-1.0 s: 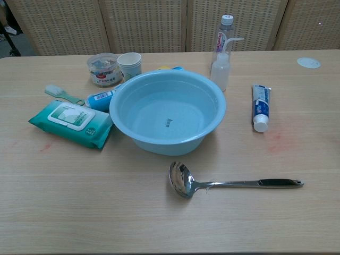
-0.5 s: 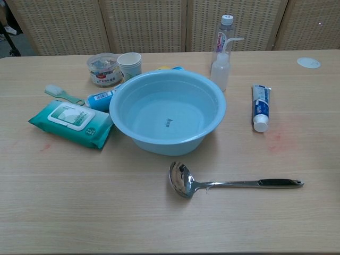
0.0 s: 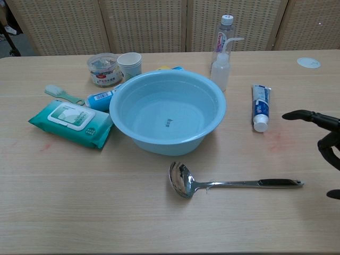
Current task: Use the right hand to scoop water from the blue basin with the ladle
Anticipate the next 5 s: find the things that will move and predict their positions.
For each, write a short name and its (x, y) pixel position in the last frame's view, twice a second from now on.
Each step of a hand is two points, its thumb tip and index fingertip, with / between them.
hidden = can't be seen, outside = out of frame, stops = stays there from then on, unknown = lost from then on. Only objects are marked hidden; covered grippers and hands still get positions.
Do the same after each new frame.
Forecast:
steel ladle: (225, 183) (225, 183) (225, 183) (225, 183) (225, 183) (226, 187) (228, 187) (235, 168) (244, 130) (218, 103) (190, 90)
right robot hand: (328, 194)/(283, 116) (309, 210)/(272, 160) (282, 205)/(261, 174) (269, 196)/(256, 172) (266, 196)/(254, 174) (263, 188)/(258, 176) (268, 179)/(265, 171) (282, 159)/(277, 150) (296, 118)/(291, 110) (271, 87)/(267, 80) (233, 71)/(229, 65)

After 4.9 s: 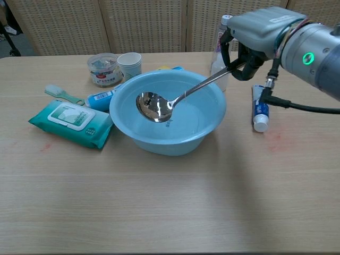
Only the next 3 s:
steel ladle: (189, 92) (195, 82) (185, 85) (187, 100) (190, 101) (194, 84) (184, 66)
right robot hand: (233, 73)/(229, 66) (234, 66)/(231, 61) (222, 64)/(218, 58) (219, 78)/(216, 73) (231, 94)/(226, 89) (237, 84)/(235, 79) (232, 63)/(228, 56)

